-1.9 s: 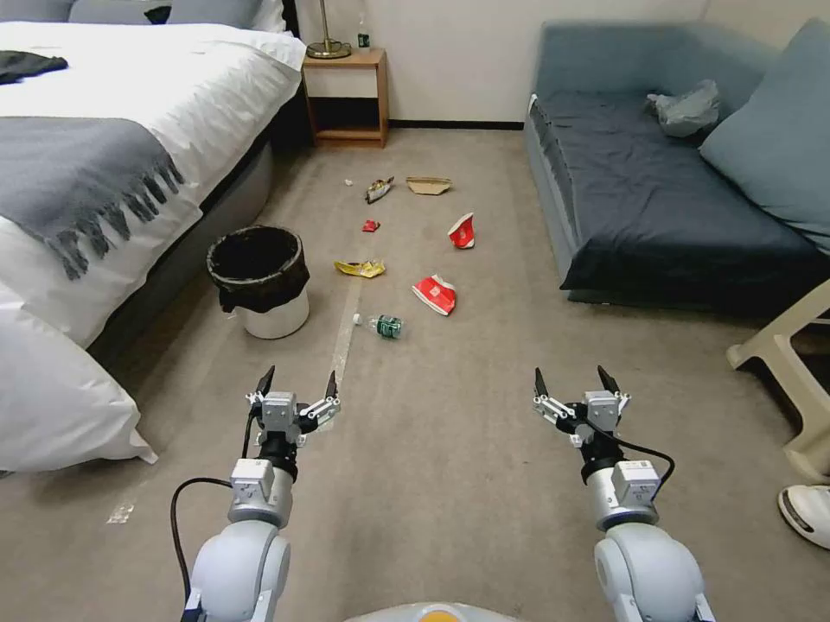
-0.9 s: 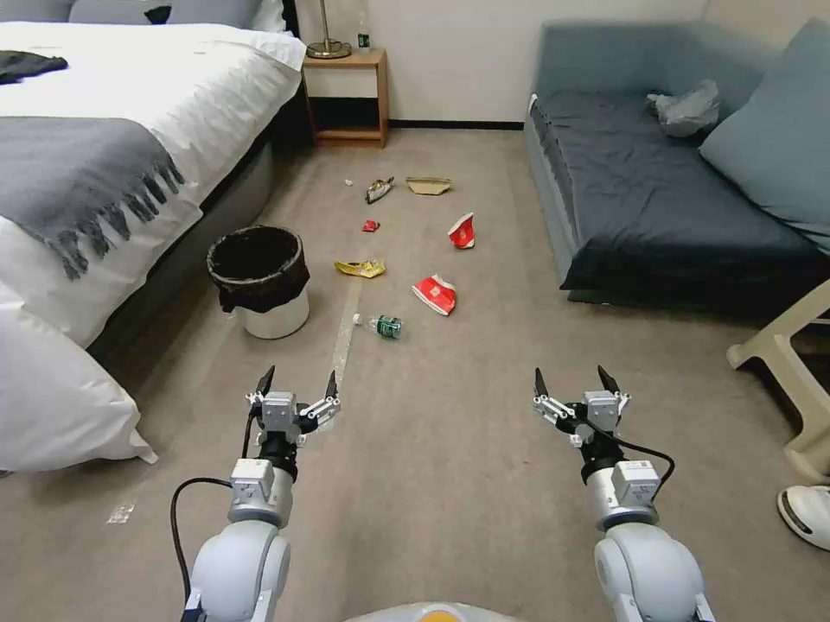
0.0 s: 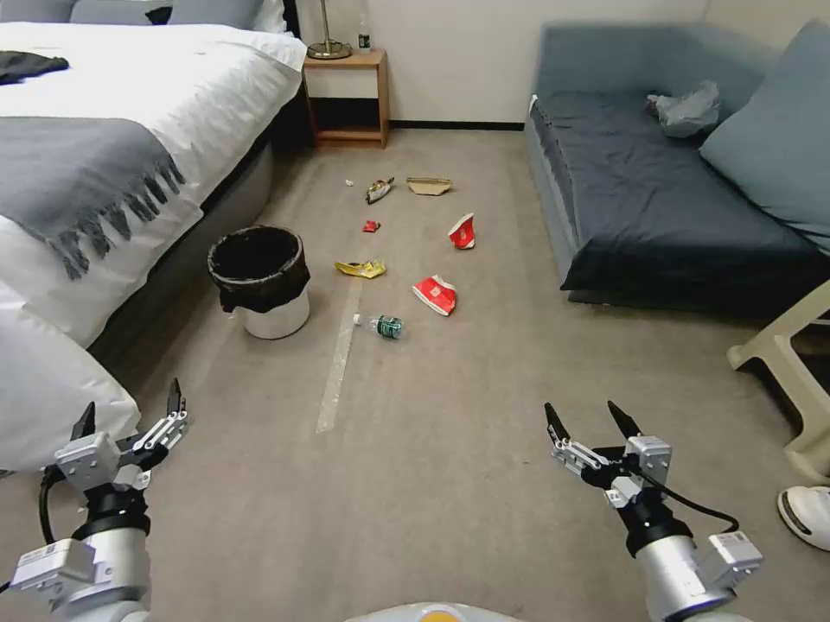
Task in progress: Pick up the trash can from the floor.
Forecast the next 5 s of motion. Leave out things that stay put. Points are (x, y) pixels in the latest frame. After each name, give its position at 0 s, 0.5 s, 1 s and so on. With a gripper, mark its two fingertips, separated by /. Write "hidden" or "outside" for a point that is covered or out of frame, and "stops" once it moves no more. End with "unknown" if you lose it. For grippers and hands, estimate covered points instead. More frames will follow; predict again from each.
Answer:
white trash can with black liner: (261, 281) (268, 279) (326, 267) (344, 264) (344, 264) (344, 264) (342, 271) (338, 290) (333, 314) (328, 342) (321, 371)
robot's left gripper: (90, 400)/(173, 374) (99, 399)/(180, 374) stops

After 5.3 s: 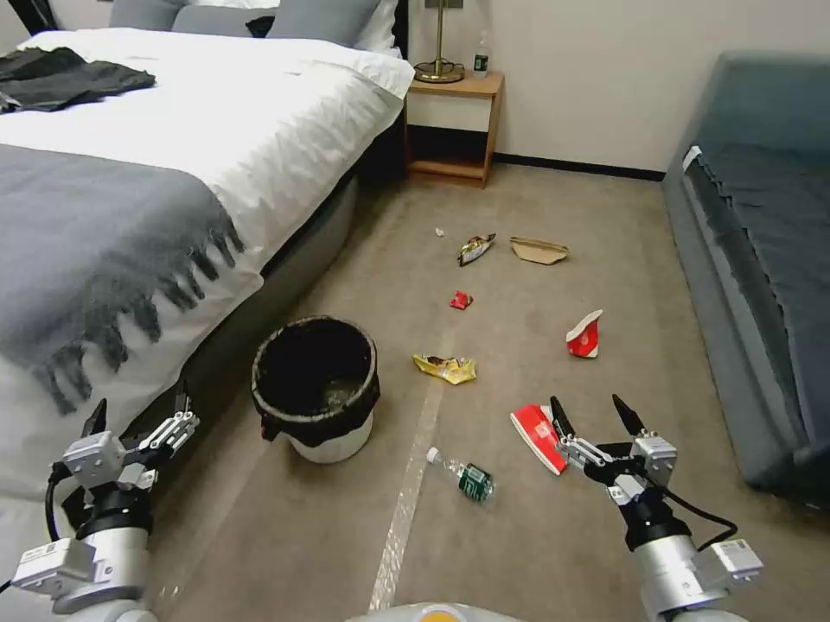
white trash can with black liner: (316, 389) (315, 394) (313, 400) (313, 402) (313, 402) (313, 402) (313, 402) (313, 402) (314, 400) (318, 383) (323, 356)
robot's left gripper: (102, 397)/(182, 374) (103, 387)/(181, 364) (126, 354)/(191, 332) (194, 358)/(245, 337) (205, 368)/(255, 351) (214, 376)/(264, 361) (239, 373)/(281, 359) (261, 374)/(278, 368) (265, 375)/(267, 374) (267, 363)/(269, 362) (270, 325)/(272, 325)
robot's right gripper: (616, 395)/(556, 397) (618, 395)/(557, 397) (615, 401)/(555, 405) (622, 409)/(559, 411) (623, 413)/(560, 414) (622, 414)/(559, 415) (623, 411)/(562, 411) (624, 408)/(563, 408) (625, 408)/(564, 407) (626, 408)/(565, 407) (629, 403)/(567, 402)

